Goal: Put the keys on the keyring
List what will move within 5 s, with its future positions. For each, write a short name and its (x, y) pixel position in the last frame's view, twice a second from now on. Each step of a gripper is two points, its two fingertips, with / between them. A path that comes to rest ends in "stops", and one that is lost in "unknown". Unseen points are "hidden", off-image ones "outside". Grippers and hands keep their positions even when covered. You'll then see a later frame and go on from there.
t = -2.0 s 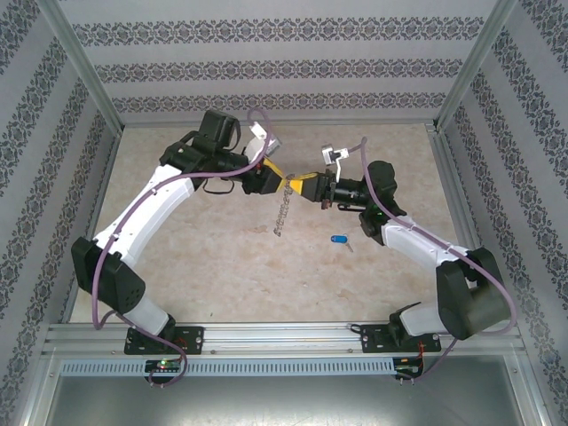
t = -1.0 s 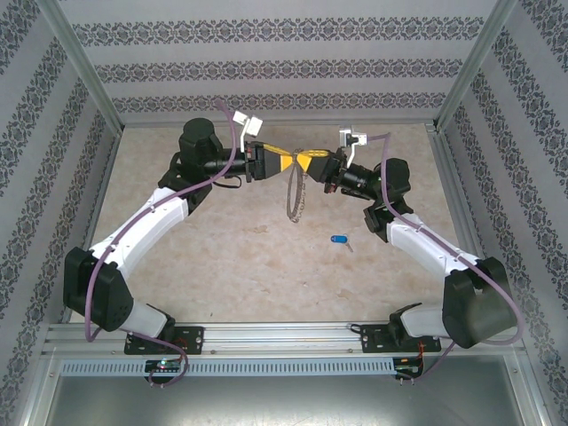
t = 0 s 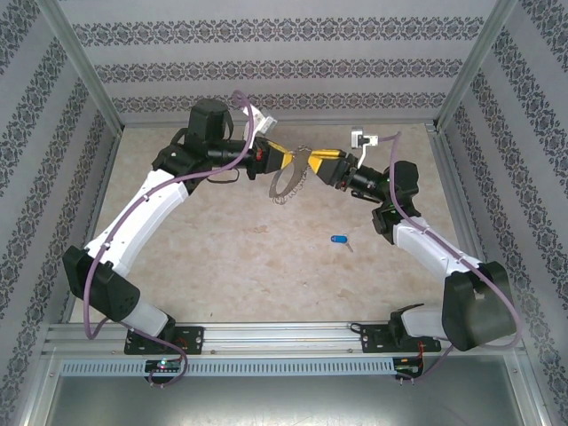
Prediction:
large metal keyring with small rings: (290, 176) (277, 190) (276, 196) (278, 196) (278, 196) (279, 195) (282, 194) (278, 195) (268, 198) (258, 201) (253, 218)
robot's left gripper: (291, 158)/(291, 158) (281, 180)/(281, 181) (282, 182)/(282, 183) (283, 184)/(283, 184) (284, 184)/(284, 184) (285, 185)/(285, 185) (286, 182)/(286, 182) (287, 181)/(287, 181) (286, 179)/(286, 179) (268, 183)/(268, 184) (273, 212)/(273, 212)
robot's right gripper: (310, 159)/(312, 155) (292, 184)/(292, 180) (291, 180)/(292, 177) (298, 184)/(299, 181) (288, 198)/(289, 195) (285, 191)/(287, 188) (287, 186)/(288, 184) (291, 182)/(291, 180) (291, 182)/(293, 179) (304, 194)/(307, 191) (303, 199)/(307, 198)

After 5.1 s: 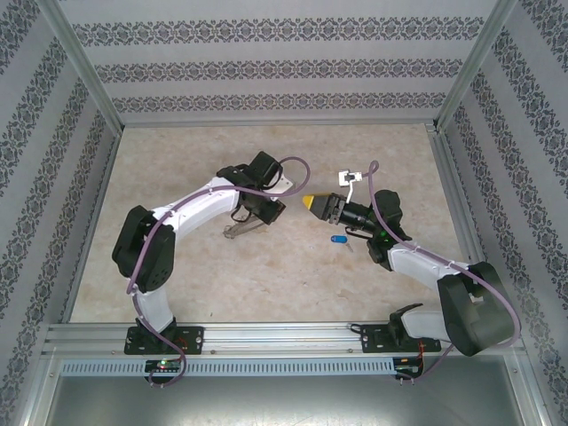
large metal keyring with small rings: (252, 222) (258, 231) (260, 233) (261, 235) (262, 235) (262, 235) (268, 233) (283, 228) (298, 224) (288, 227) (298, 224)
robot's left gripper: (275, 215)/(276, 215) (284, 229)/(285, 229) (287, 229)/(291, 232) (280, 234)/(286, 239) (278, 231)/(287, 238) (284, 229)/(291, 235) (284, 232)/(290, 237) (288, 235)/(288, 235) (294, 211)/(294, 211) stops
robot's right gripper: (304, 198)/(308, 197) (307, 199)/(311, 199) (308, 202)/(313, 202) (309, 207)/(314, 208) (309, 208)/(314, 208) (309, 208)/(314, 208) (309, 208)/(314, 208) (309, 208)/(314, 208) (304, 210)/(308, 211) (301, 205)/(304, 205) (302, 200)/(304, 198)

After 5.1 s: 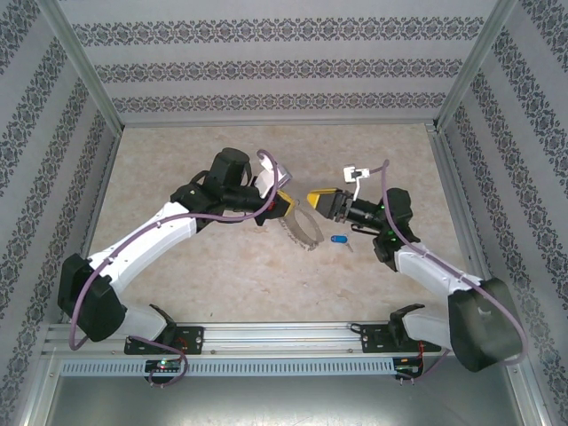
large metal keyring with small rings: (301, 223) (287, 222) (285, 213) (288, 213) (284, 218) (286, 214) (289, 212) (297, 216) (297, 217) stops
key with blue tag: (342, 241) (342, 241) (342, 241) (342, 241) (341, 241) (339, 227) (327, 209) (324, 202) (314, 203) (305, 205) (302, 206)
robot's left gripper: (293, 205)/(293, 205) (282, 201)/(282, 201) (280, 198)/(280, 198) (281, 195)/(281, 195) (282, 196)/(282, 196) (282, 196)/(283, 196) (285, 198)/(285, 198) (291, 195)/(292, 196) (296, 198)/(296, 198) stops
robot's right gripper: (308, 196)/(310, 194) (336, 203)/(343, 209) (345, 229)/(354, 234) (344, 236)/(353, 239) (345, 235)/(349, 236) (346, 224)/(347, 224) (329, 203)/(329, 203) (327, 194)/(328, 194) (314, 193)/(315, 193) (305, 198)/(305, 198) (303, 195)/(303, 195)

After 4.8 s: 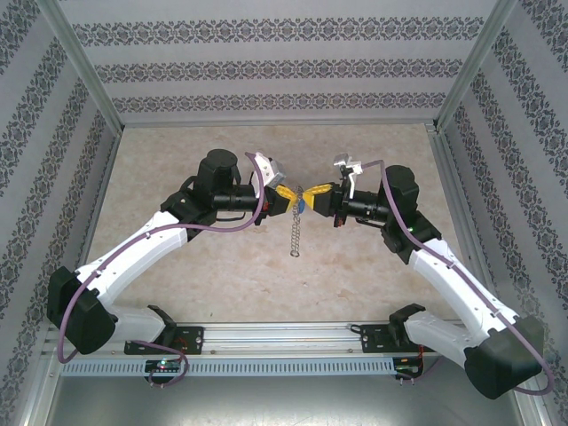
robot's right gripper: (304, 196)/(304, 196) (302, 195)/(302, 195) (304, 195)/(304, 195) (306, 197)/(306, 197) (306, 202)/(306, 202) (309, 205)/(310, 205) (310, 210)/(310, 209) (311, 201)/(315, 193) (306, 195)/(308, 188) (304, 198)/(306, 190) (312, 191)/(315, 182)

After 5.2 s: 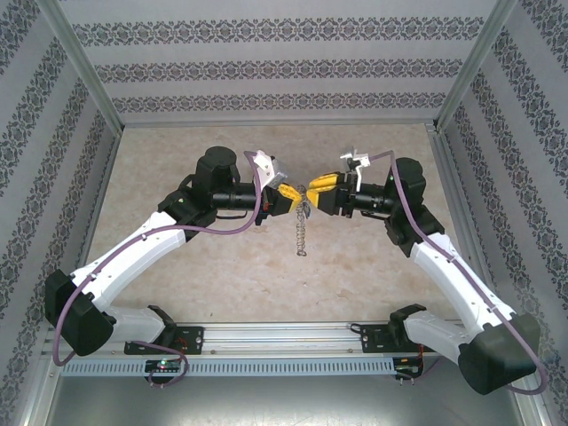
large metal keyring with small rings: (302, 220) (299, 220) (299, 216) (297, 204) (297, 193) (295, 193) stops
key with blue tag: (307, 208) (306, 208) (304, 202) (304, 189) (304, 177) (302, 177) (301, 177) (297, 180) (296, 185) stops
robot's left gripper: (301, 199)/(301, 200) (301, 199)/(301, 199) (298, 191)/(300, 196) (272, 146)/(280, 160) (282, 144)/(286, 157) (285, 153)/(287, 166) (289, 161)/(290, 173) (289, 165)/(289, 177) (289, 164)/(289, 176) (290, 171)/(289, 178) (290, 176)/(290, 176)
robot's right gripper: (307, 193)/(310, 186) (303, 195)/(304, 192) (302, 193)/(302, 193) (302, 173)/(302, 173) (298, 157)/(299, 157) (300, 166)/(300, 166) (297, 162)/(297, 162) (294, 166)/(294, 165) (292, 170)/(292, 169) stops

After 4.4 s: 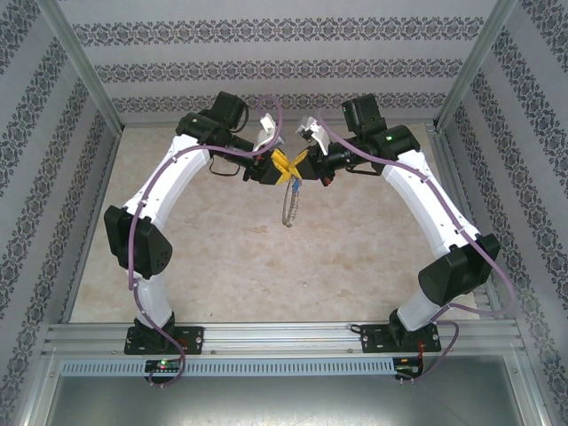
robot's right gripper: (291, 170)/(291, 170) (290, 171)/(290, 170) (290, 169)/(290, 169) (288, 170)/(288, 170) (288, 169)/(289, 168) (306, 170)/(313, 161) (299, 172)/(302, 168) (299, 172)/(299, 171) (295, 176)/(296, 174) (307, 171)/(309, 166) (297, 166)/(299, 161)

